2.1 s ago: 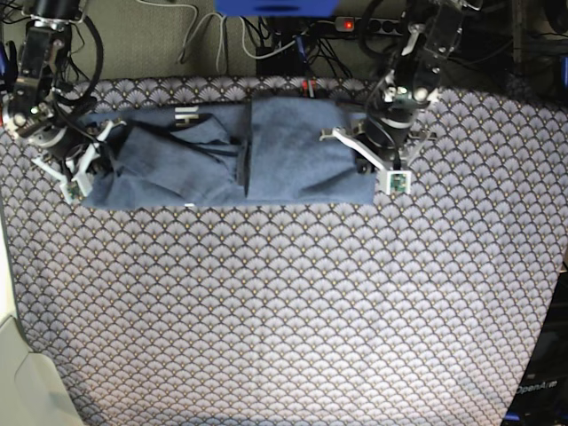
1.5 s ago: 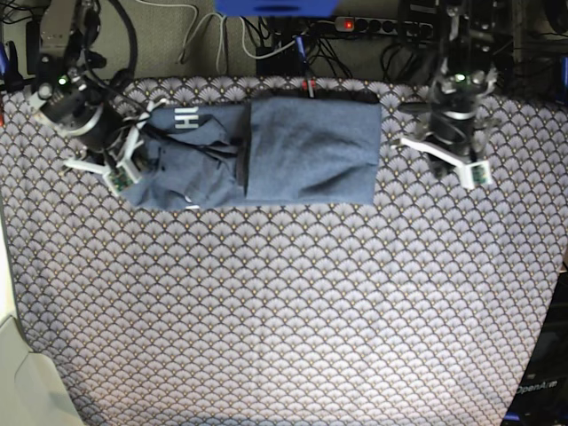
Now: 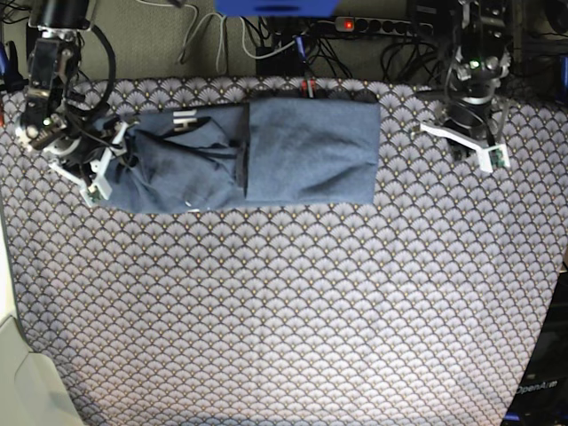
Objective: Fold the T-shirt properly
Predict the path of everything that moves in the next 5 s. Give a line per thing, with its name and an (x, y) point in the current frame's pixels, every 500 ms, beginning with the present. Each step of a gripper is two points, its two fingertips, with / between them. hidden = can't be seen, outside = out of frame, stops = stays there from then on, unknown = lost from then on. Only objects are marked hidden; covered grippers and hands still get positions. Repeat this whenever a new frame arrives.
blue T-shirt: (243, 156) (242, 156) (240, 156) (240, 156) (245, 157) (245, 158) (261, 157) (286, 156) (297, 158) stops
robot's left gripper: (455, 159)/(452, 160) (456, 154)/(452, 155) (456, 154)/(452, 155) (456, 155)/(452, 156) (457, 155)/(453, 156) (457, 155)/(453, 156) (467, 151)/(464, 152) (478, 138)/(475, 139) stops
robot's right gripper: (130, 157)/(110, 167) (106, 156)/(86, 164) (112, 156)/(92, 163) (137, 160)/(117, 168) (136, 165)/(132, 167) (123, 184)/(120, 185) (192, 158)/(189, 161) (269, 170)/(267, 173) (307, 160)/(305, 163) (324, 166)/(322, 169) (328, 161)/(326, 163)

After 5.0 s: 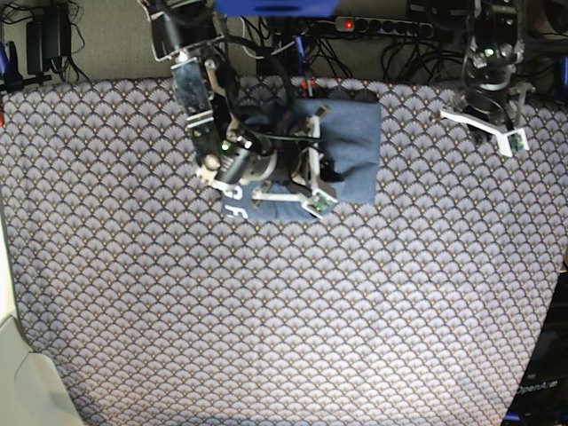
robot's left gripper: (478, 142)/(474, 143) (477, 141)/(473, 143) (477, 142)/(473, 143) (477, 142)/(473, 143) (477, 142)/(474, 143) (479, 139)/(475, 141) (477, 139)/(473, 140) (477, 140)/(473, 141) (478, 133)/(474, 134) (478, 129)/(474, 130) (477, 127)/(474, 129)
robot's right gripper: (328, 161)/(326, 163) (341, 153)/(339, 156) (352, 154)/(347, 160) (356, 160)/(348, 169) (393, 140)/(384, 156) (357, 201)/(345, 218) (316, 169)/(314, 170) (357, 139)/(356, 140) (366, 164)/(365, 165) (349, 174)/(349, 176) (367, 177)/(366, 178)

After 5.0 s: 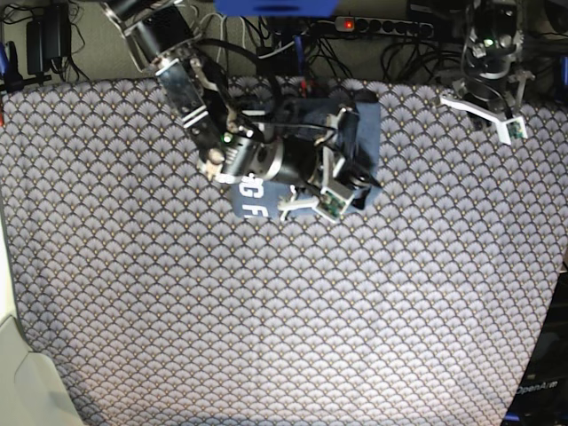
blue T-shirt: (304, 157) (304, 157) (304, 157) (305, 157) (305, 157) (305, 162) (284, 182) (271, 196) (267, 202) (267, 199) (269, 195)
robot's left gripper: (477, 127)/(474, 129) (477, 127)/(474, 128) (474, 113)/(470, 114) (399, 93)/(399, 93) (377, 106)/(376, 106) (366, 121)/(366, 121) (347, 185)/(347, 185) (305, 249)/(305, 249) (371, 264)/(370, 264) (451, 145)/(451, 145) (463, 122)/(463, 122)
robot's right gripper: (367, 177)/(366, 178) (329, 198)/(328, 199) (385, 176)/(384, 178) (306, 205)/(305, 206) (253, 188)/(252, 189) (246, 188)/(245, 189) (212, 231)/(211, 232) (211, 184)/(210, 185) (192, 194)/(190, 195) (295, 163)/(294, 164) (292, 150)/(291, 151)

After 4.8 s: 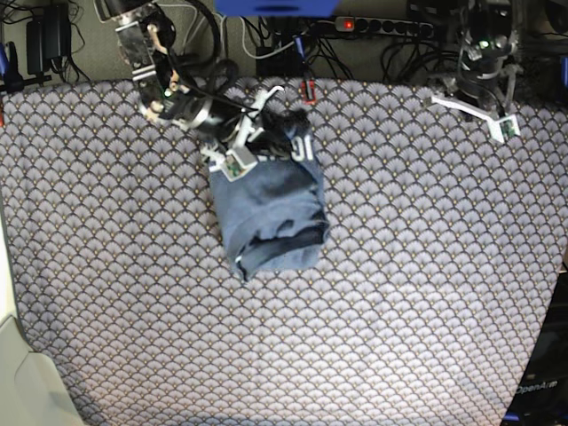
robot's left gripper: (463, 121)/(463, 121) (463, 124)/(463, 124) (462, 121)/(461, 121) (461, 122)/(460, 122) (459, 124)/(459, 124) (459, 123)/(458, 123) (455, 112)/(455, 113) (451, 109)/(450, 109) (393, 48)/(392, 48) (390, 18)/(390, 18) (388, 8)/(388, 8)
robot's right gripper: (290, 151)/(289, 152) (287, 168)/(286, 170) (291, 210)/(290, 211) (295, 234)/(294, 235) (317, 230)/(317, 231) (298, 248)/(297, 249) (280, 288)/(279, 289) (187, 265)/(186, 266) (148, 91)/(147, 92) (183, 10)/(182, 10) (174, 30)/(173, 31)

